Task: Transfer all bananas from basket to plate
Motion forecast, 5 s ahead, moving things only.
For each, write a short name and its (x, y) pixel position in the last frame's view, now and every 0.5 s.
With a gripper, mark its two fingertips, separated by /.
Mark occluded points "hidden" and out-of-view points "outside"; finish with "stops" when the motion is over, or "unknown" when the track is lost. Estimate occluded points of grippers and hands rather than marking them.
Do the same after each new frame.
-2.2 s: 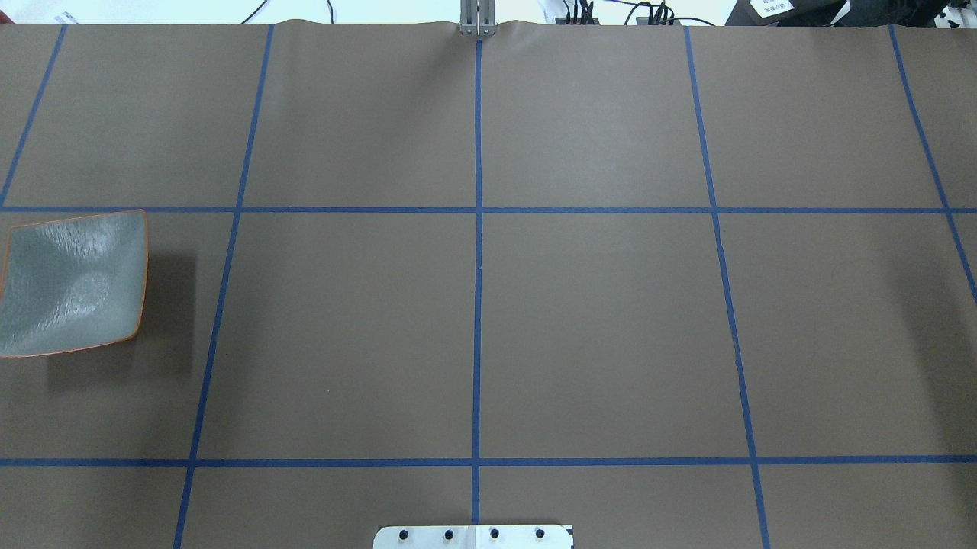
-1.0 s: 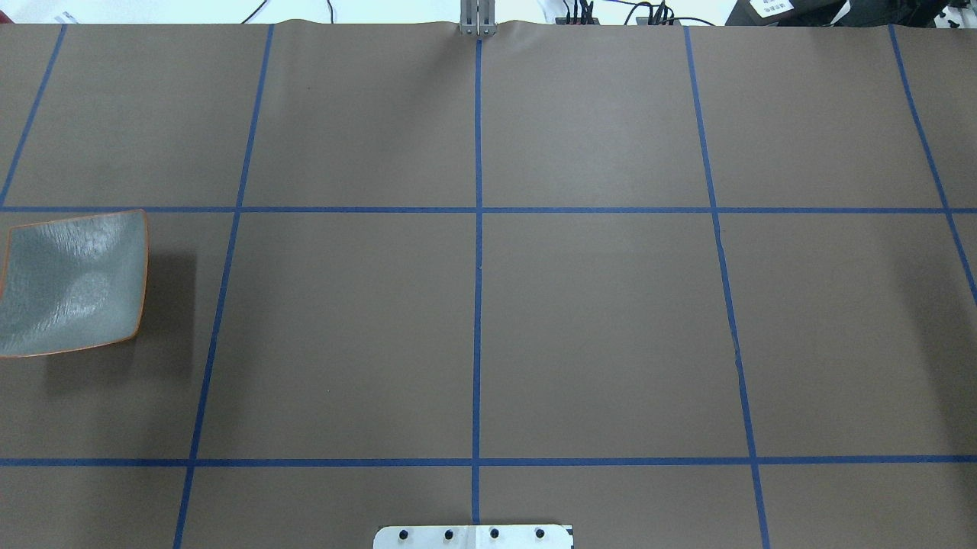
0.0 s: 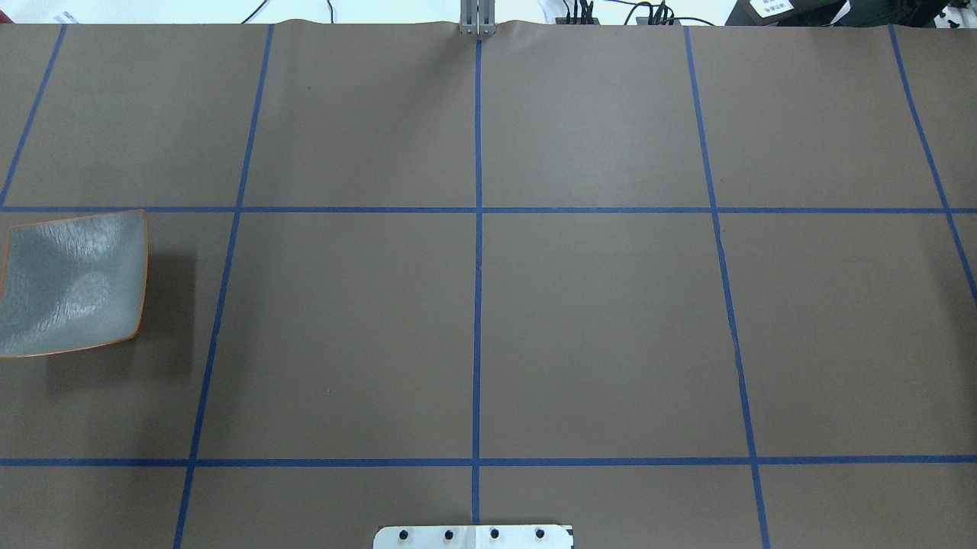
slender greenish-yellow banana: hidden hidden hidden hidden hidden hidden (962, 127) (927, 115) (833, 87) (684, 80) (581, 104)
robot's left gripper: outside outside outside outside outside outside outside (129, 110)/(165, 127) (293, 115)/(340, 112) (358, 110)/(412, 81) (409, 136)/(460, 87)
robot's right gripper: outside outside outside outside outside outside outside (946, 138)/(966, 136) (827, 89)/(847, 94) (672, 78)/(693, 88) (542, 111)/(565, 121)

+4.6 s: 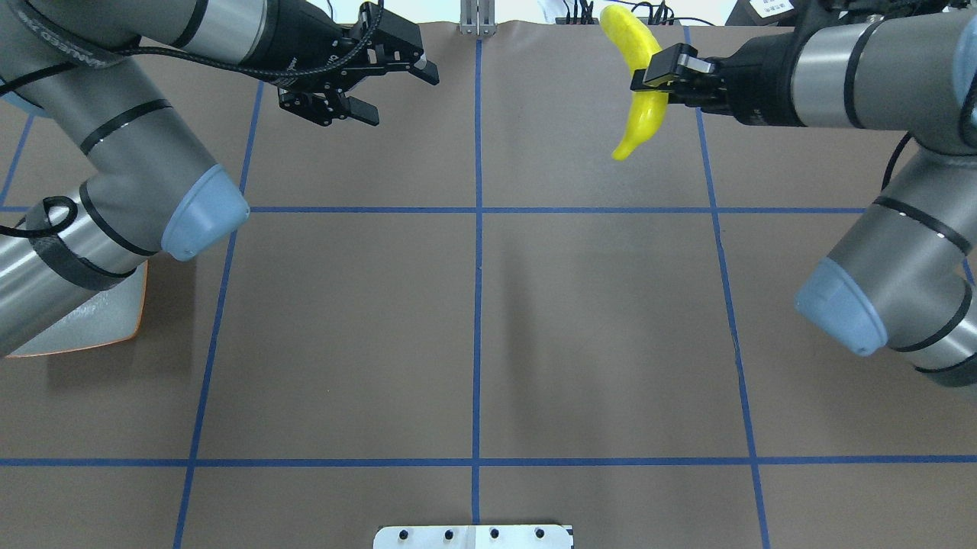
slender greenish-yellow banana: (641, 79) (557, 113) (475, 147) (460, 161) (458, 167) (459, 169) (447, 170) (404, 172) (285, 178) (162, 198) (94, 231)
robot's left gripper: (375, 116)/(429, 80) (417, 139)/(467, 86) (433, 134)/(478, 70) (435, 138)/(478, 76) (457, 157)/(492, 111) (470, 149)/(487, 126) (466, 148)/(484, 125) (426, 142)/(442, 120) (319, 142)/(333, 121) (183, 186)/(199, 173) (106, 229)/(125, 224)
robot's right gripper: (629, 84)/(651, 94) (518, 121)/(543, 131) (463, 164)/(489, 172) (448, 182)/(475, 189) (443, 180)/(471, 188) (444, 182)/(473, 189) (436, 189)/(501, 203) (488, 169)/(550, 185) (611, 159)/(666, 177) (773, 175)/(828, 183) (915, 221)/(972, 213)

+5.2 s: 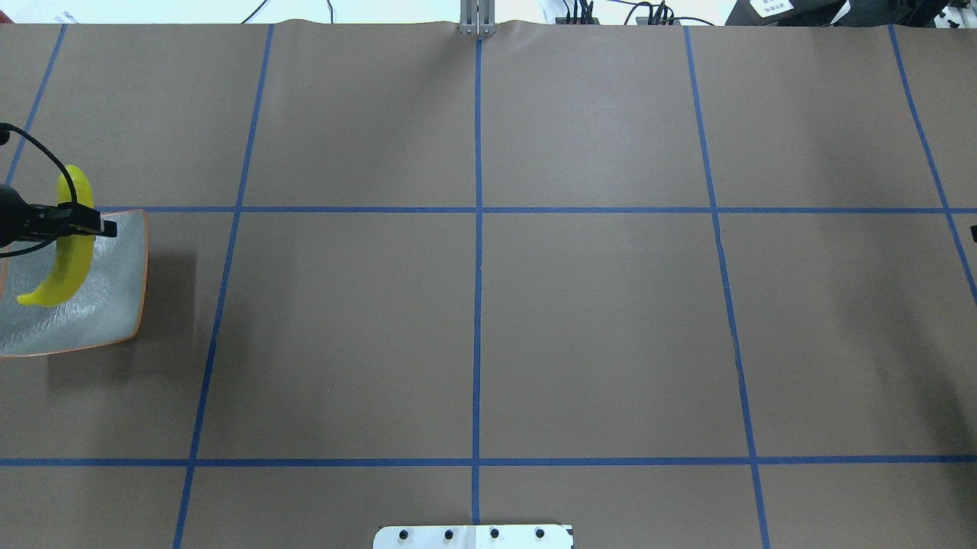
slender greenish-yellow banana: (67, 244) (58, 254) (96, 276) stops
robot's left gripper: (93, 235)/(112, 232) (72, 239)/(93, 239) (50, 232)/(83, 239) (16, 209)/(63, 219) (12, 207)/(58, 217) (14, 206)/(59, 216) (17, 203)/(62, 214) (19, 201)/(64, 212) (22, 201)/(66, 212) (34, 197)/(77, 208) (92, 148)/(136, 149)
robot's right gripper: (967, 233)/outside outside outside outside outside outside outside outside outside outside outside

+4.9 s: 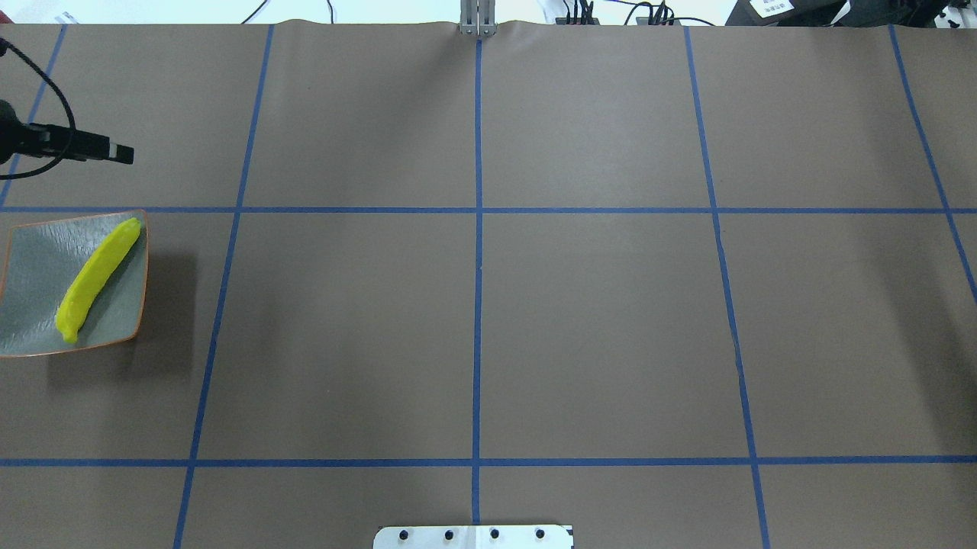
yellow banana with dark tip: hidden (928, 164) (764, 110) (631, 121) (529, 153) (479, 182) (464, 192) (458, 192) (382, 182) (241, 170) (123, 184)
robot's left gripper: (79, 158)/(123, 162) (191, 131)/(233, 117) (331, 163)/(375, 139) (414, 211)/(462, 193) (430, 228)/(478, 212) (431, 229)/(479, 213) (450, 227)/(474, 220) (450, 228)/(469, 222) (391, 224)/(408, 218) (241, 201)/(256, 200) (78, 214)/(95, 221)
robot's right gripper: outside (919, 128)/(945, 140) (759, 75)/(782, 94) (620, 71)/(641, 94) (533, 101)/(556, 124) (477, 133)/(501, 155) (464, 143)/(489, 165) (458, 122)/(501, 161) (515, 99)/(565, 147) (597, 108)/(650, 149) (718, 148)/(779, 172)

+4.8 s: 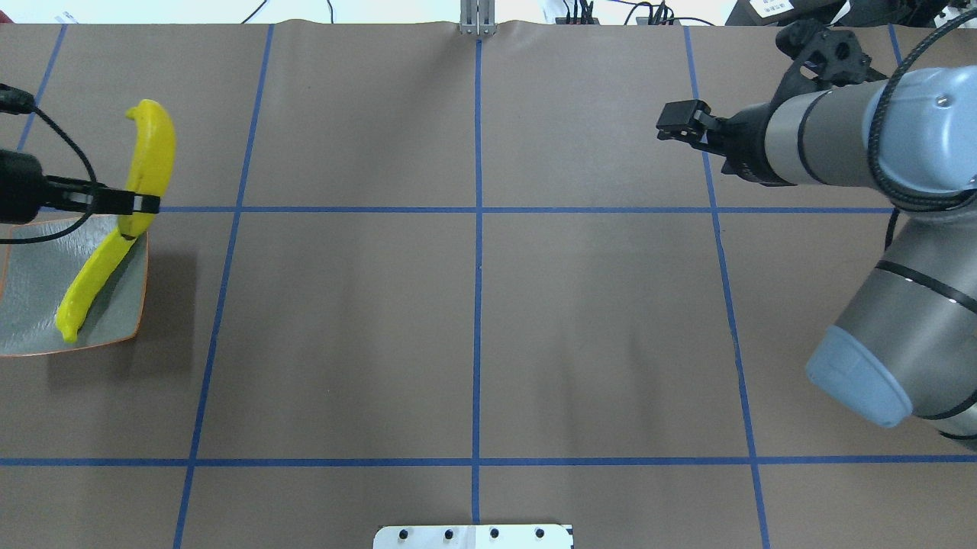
yellow banana with dark tip: (147, 165) (94, 207) (43, 249) (62, 278) stops
robot's left gripper: (146, 202)/(162, 205) (25, 238)/(42, 248) outside/(12, 277) outside/(10, 294) outside/(31, 276) outside/(37, 269) outside/(38, 267) outside/(38, 267) (1, 234)/(39, 266) (4, 231)/(43, 263) (7, 230)/(45, 261)
robot's right gripper: (659, 133)/(717, 164) (794, 162)/(859, 176) (954, 195)/outside outside outside outside outside outside outside outside outside

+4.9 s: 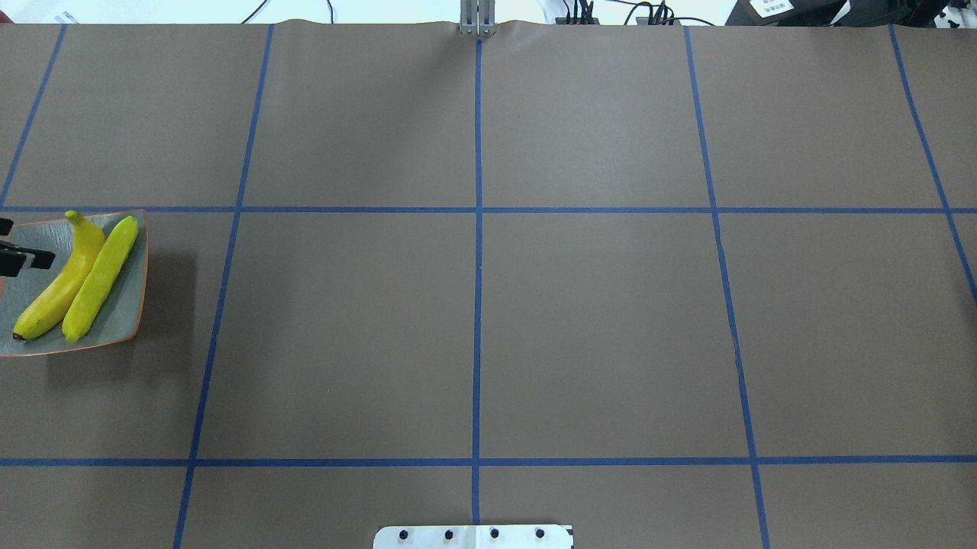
plump curved yellow banana: hidden hidden hidden (904, 116) (809, 90) (664, 89) (558, 115) (483, 145) (454, 162) (448, 162) (441, 162)
robot's left gripper: (7, 231)/(45, 262) (8, 230)/(46, 261) (36, 206)/(75, 233) (160, 180)/(196, 199) (305, 188)/(345, 191) (367, 191)/(412, 186) (391, 193)/(439, 181) (399, 203)/(448, 189) (406, 216)/(456, 202) (425, 218)/(461, 209) (434, 217)/(455, 212)
robot's right gripper: outside outside outside (949, 114)/(975, 125) (791, 64)/(814, 83) (645, 50)/(667, 75) (554, 83)/(578, 111) (481, 103)/(505, 131) (455, 116)/(480, 145) (439, 132)/(465, 160) (429, 130)/(457, 160)

